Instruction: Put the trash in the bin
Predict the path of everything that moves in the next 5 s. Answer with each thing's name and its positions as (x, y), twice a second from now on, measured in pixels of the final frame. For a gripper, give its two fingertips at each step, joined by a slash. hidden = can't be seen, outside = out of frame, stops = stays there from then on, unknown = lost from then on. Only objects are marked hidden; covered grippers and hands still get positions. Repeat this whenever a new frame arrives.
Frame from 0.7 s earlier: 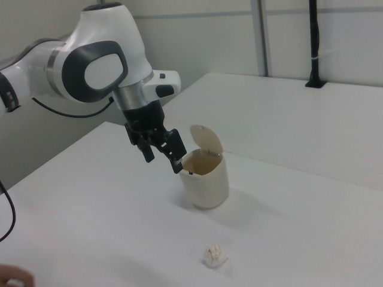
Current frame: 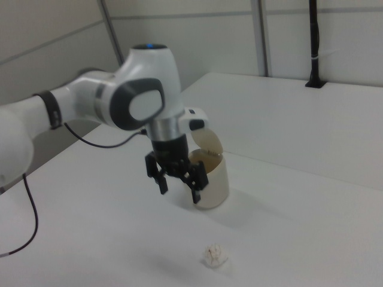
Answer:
crumpled white paper ball: (214, 256) (214, 256) (214, 256) (210, 221) (205, 176) hidden hidden hidden hidden hidden hidden
gripper: (196, 201)/(167, 193) (221, 237)/(192, 228) (227, 253)/(204, 247) (224, 251)/(210, 248) (219, 175)/(205, 174) (210, 159)/(196, 159) (208, 165)/(183, 162) (194, 176)/(167, 170) (179, 172)/(152, 165) (181, 175)/(154, 167) (181, 175)/(155, 167)

